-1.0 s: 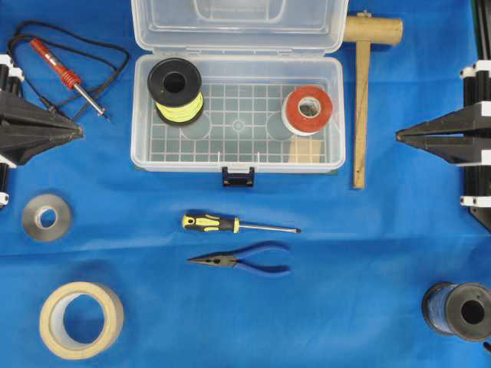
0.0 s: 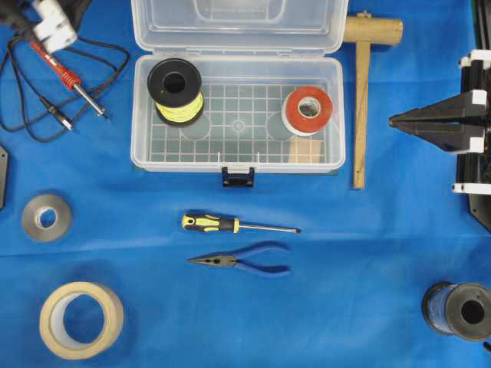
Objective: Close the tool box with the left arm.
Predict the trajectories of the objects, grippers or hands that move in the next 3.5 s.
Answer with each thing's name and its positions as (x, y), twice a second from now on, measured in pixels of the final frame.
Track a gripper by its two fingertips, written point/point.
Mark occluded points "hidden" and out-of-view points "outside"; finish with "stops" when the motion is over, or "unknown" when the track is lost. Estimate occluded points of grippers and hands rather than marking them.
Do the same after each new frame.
clear plastic tool box: (239, 86) (239, 86) (239, 86) (240, 86) (240, 87) (240, 94) (239, 101) (239, 106)
left gripper: outside outside outside outside (200, 8)/(211, 24) (156, 44)/(160, 76) (113, 81)/(109, 128) (78, 110)/(69, 169)
right gripper: (389, 120)/(389, 123) (384, 123)/(384, 126) (379, 125)/(379, 129) (377, 126)/(377, 130) (376, 126)/(376, 130) (378, 126)/(378, 130) stops

